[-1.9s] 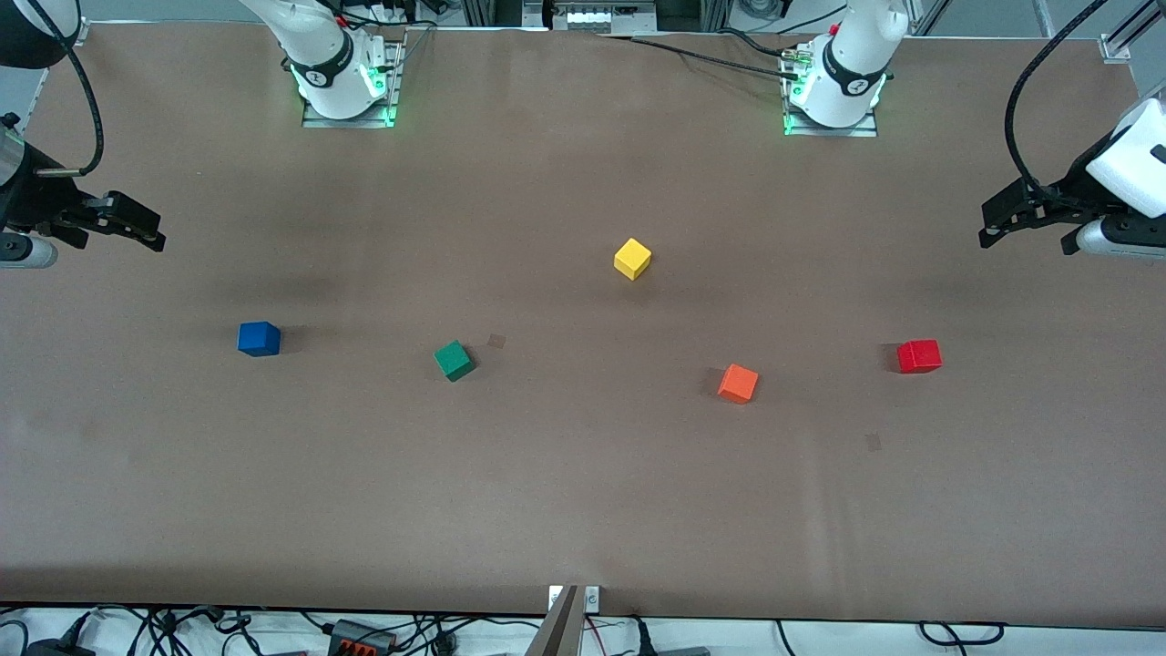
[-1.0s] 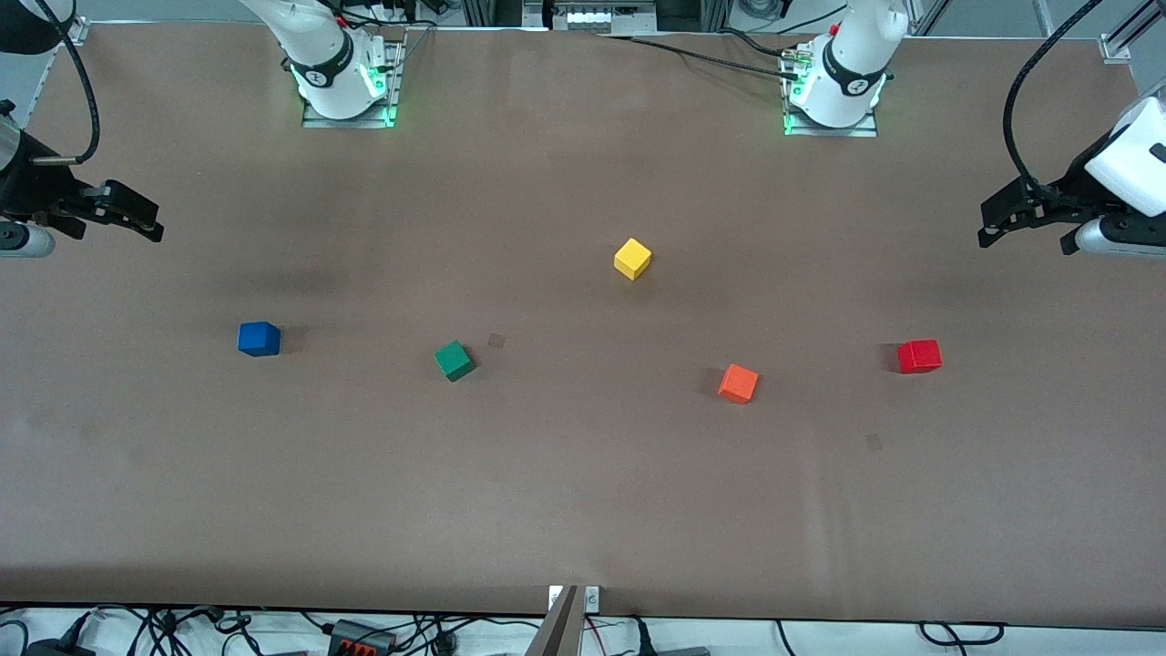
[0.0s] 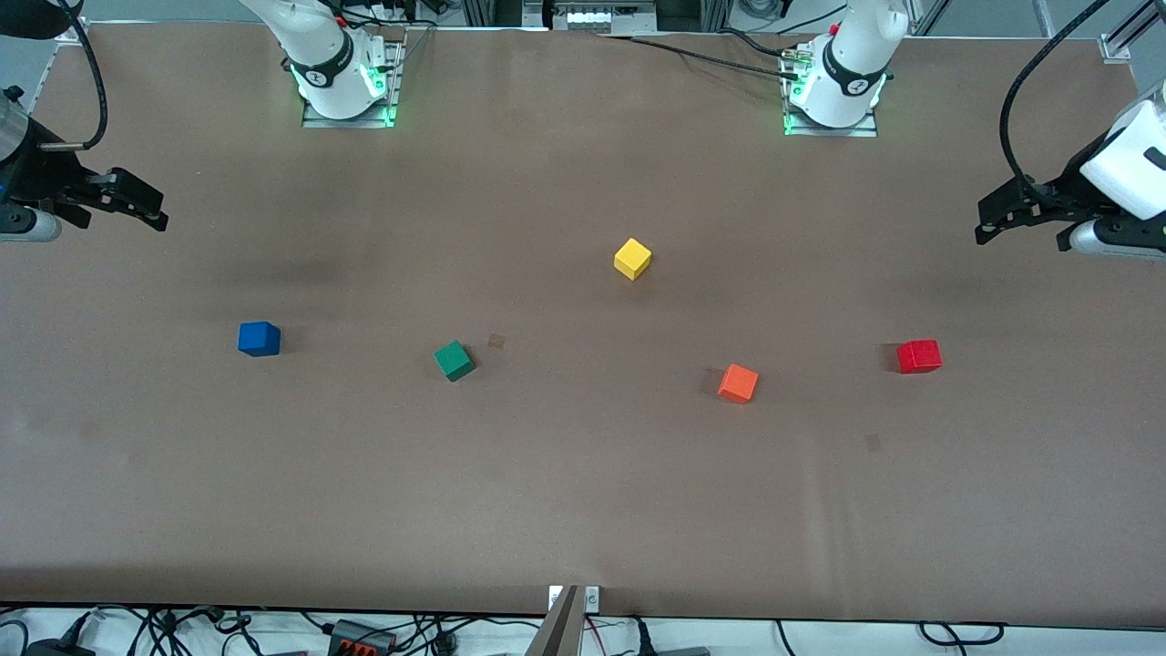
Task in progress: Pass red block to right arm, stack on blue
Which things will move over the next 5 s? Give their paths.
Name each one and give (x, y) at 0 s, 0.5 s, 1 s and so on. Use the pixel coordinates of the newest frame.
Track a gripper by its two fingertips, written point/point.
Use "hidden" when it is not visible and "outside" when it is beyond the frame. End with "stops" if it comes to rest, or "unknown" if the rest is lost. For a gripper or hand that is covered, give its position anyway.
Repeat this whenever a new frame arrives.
red block: (918, 357) (918, 357) (918, 357) (918, 357) (918, 357) (918, 357) (918, 357) (921, 361) (935, 359) (928, 333) (894, 294)
robot's left gripper: (980, 238)/(1055, 245) (983, 263)/(1056, 268) (986, 297)/(1056, 300) (958, 342)/(1017, 340) (923, 354)/(974, 351) (911, 364)/(959, 363) (896, 360)/(942, 360) (899, 360)/(925, 360) (914, 363)/(942, 364) (931, 327)/(964, 333) (896, 281)/(926, 297)
robot's right gripper: (90, 222)/(161, 225) (88, 224)/(159, 226) (88, 225)/(159, 227) (88, 227)/(159, 230) (96, 231)/(167, 232) (109, 237)/(179, 238) (120, 242)/(188, 242) (132, 249)/(199, 249) (143, 256)/(209, 255) (150, 275)/(216, 273) (230, 278)/(282, 271)

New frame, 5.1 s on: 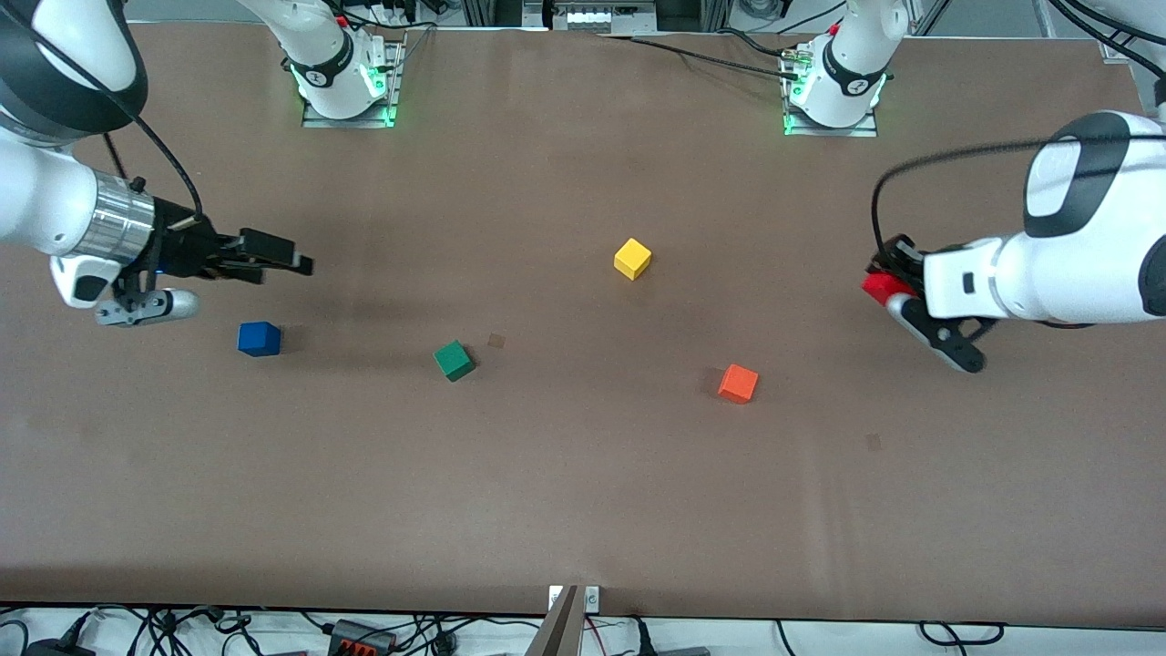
red block: (885, 284) (770, 250) (648, 259) (571, 248) (538, 253) (533, 257) (534, 258) (534, 259) (534, 261) (535, 264) (516, 277)
robot's left gripper: (873, 268)/(899, 290) (760, 219)/(766, 257) (632, 244)/(628, 286) (545, 232)/(547, 276) (515, 240)/(518, 281) (515, 245)/(518, 286) (515, 245)/(518, 286) (515, 246)/(519, 287) (515, 247)/(519, 288) (522, 233)/(529, 303) (547, 235)/(552, 309)
robot's right gripper: (261, 277)/(307, 268) (378, 296)/(388, 297) (411, 290)/(402, 290) (441, 292)/(421, 288) (487, 279)/(471, 270) (512, 273)/(502, 264) (547, 268)/(545, 259) (547, 268)/(545, 262) (550, 266)/(549, 260) (551, 265)/(549, 259) (533, 276)/(533, 269)

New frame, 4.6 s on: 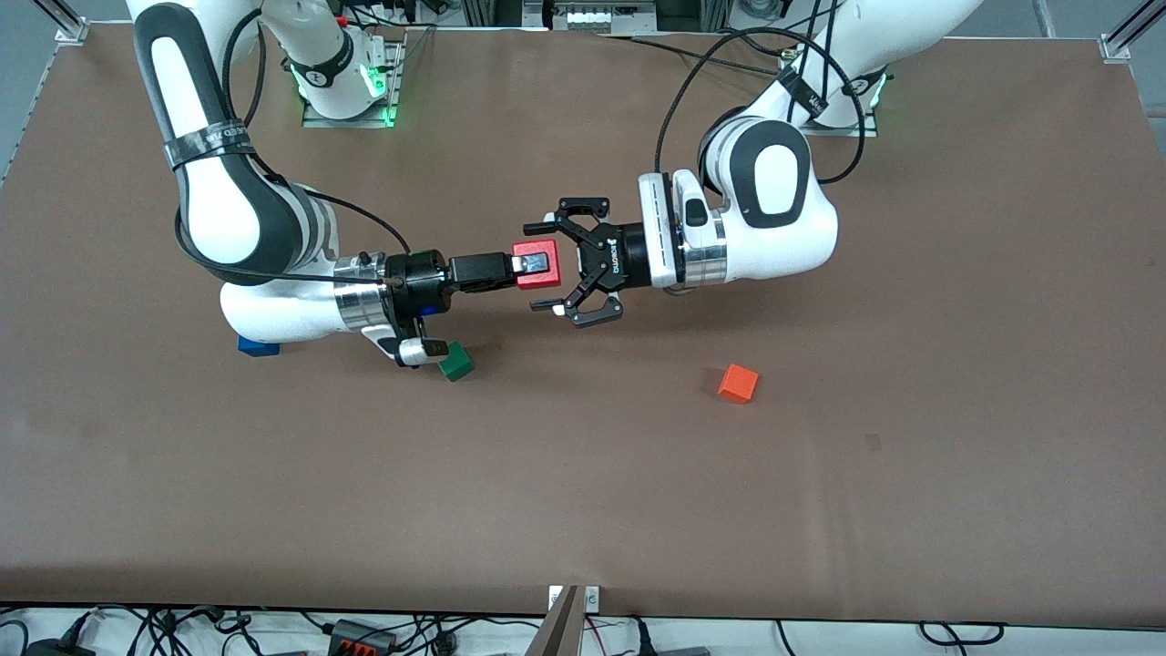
red block: (536, 264) (510, 280) (423, 304) (316, 324) (253, 333) (247, 328) stops
robot's left gripper: (524, 234)/(530, 304) (557, 235)/(561, 309) (657, 230)/(647, 305) (705, 204)/(685, 275) (770, 188)/(774, 260) (905, 214)/(952, 271) (997, 238)/(1072, 250) (1003, 229)/(1078, 229) (990, 233)/(1064, 235) stops
robot's right gripper: (550, 265)/(549, 260) (521, 282)/(523, 276) (420, 310)/(434, 304) (302, 328)/(327, 322) (239, 337)/(269, 332) (222, 329)/(252, 326) (227, 325)/(256, 323) (229, 325)/(259, 323) (229, 327)/(259, 325) (230, 329)/(259, 327) (212, 336)/(263, 332)

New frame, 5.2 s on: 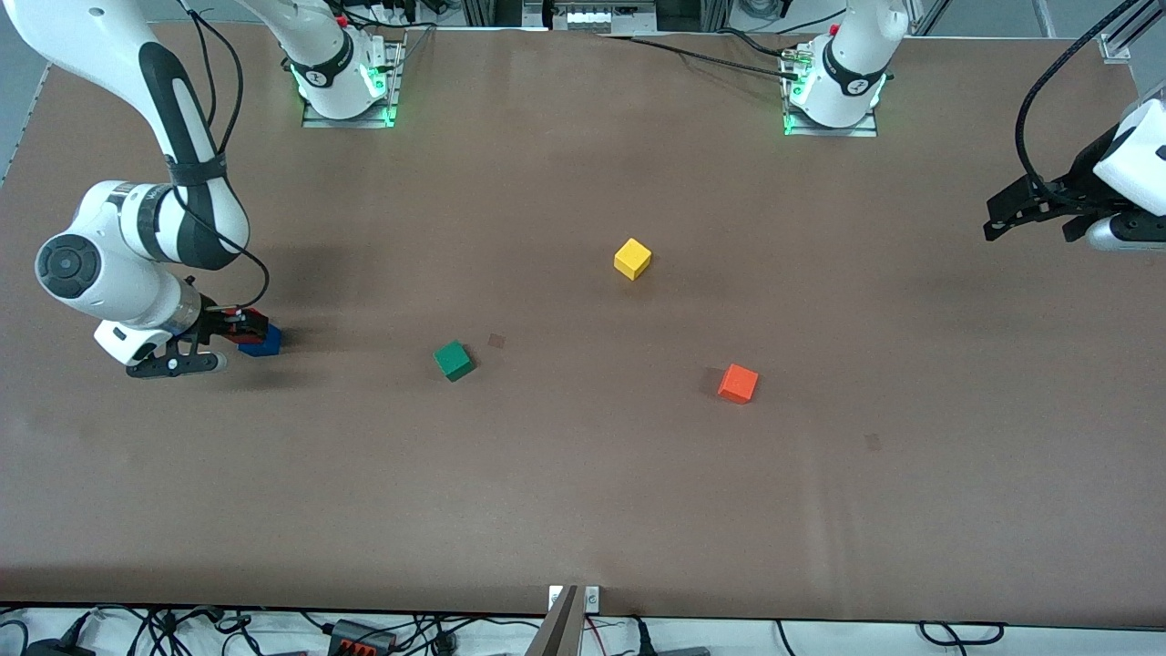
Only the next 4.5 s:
robot's right gripper: (207, 339)/(259, 334) (163, 324)/(222, 321) (98, 300)/(167, 302) (65, 290)/(138, 294) (32, 277)/(106, 282) (52, 269)/(123, 273) (60, 249)/(131, 253) stops

